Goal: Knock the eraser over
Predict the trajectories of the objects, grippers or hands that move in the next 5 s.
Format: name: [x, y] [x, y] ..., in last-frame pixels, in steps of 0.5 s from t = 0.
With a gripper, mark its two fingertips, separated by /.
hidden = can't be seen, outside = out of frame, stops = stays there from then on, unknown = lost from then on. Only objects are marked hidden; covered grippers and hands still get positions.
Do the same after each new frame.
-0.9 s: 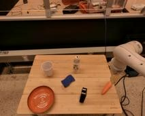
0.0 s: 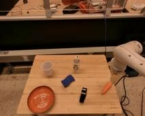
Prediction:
robot's right gripper: [111, 84]/[107, 68] [111, 84]/[107, 68] [109, 87]/[103, 71] [105, 91]/[99, 74] [102, 94]/[96, 77] [99, 96]/[93, 79] [97, 98]/[91, 81] [97, 99]/[91, 82] [94, 98]/[90, 86] [91, 92]/[91, 90] [87, 93]/[87, 91]

